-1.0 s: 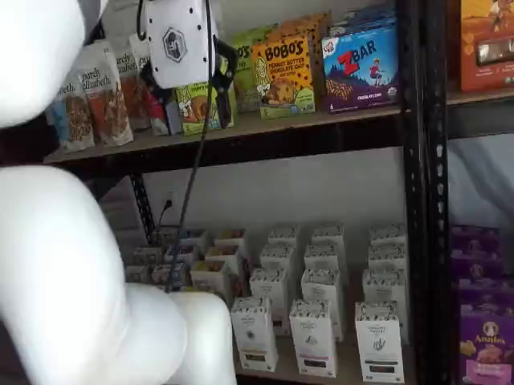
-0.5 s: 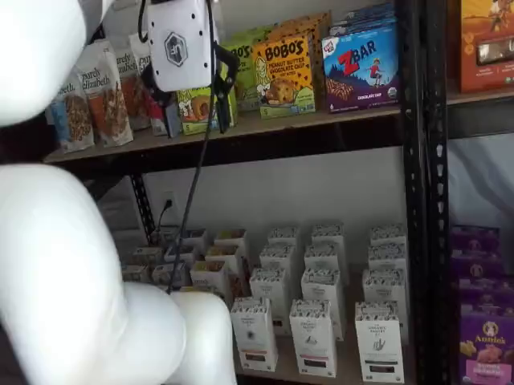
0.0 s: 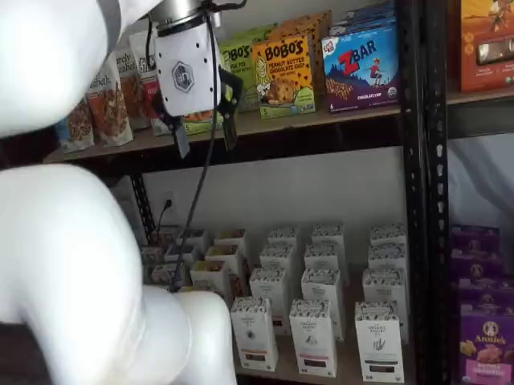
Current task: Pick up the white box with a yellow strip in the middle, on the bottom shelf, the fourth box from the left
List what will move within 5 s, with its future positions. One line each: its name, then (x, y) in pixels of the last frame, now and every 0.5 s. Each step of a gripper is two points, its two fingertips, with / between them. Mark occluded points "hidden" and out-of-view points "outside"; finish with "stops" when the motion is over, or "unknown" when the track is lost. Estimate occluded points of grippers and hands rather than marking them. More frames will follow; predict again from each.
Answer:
gripper: (186, 147)/(230, 141) (188, 185)/(229, 183) (191, 222)/(228, 221) (195, 243)/(230, 242) (200, 256)/(233, 255) (203, 265)/(234, 265) (208, 278)/(239, 278) (211, 289)/(240, 289) (211, 296)/(240, 297) (219, 291)/(246, 291) (227, 289)/(253, 290)

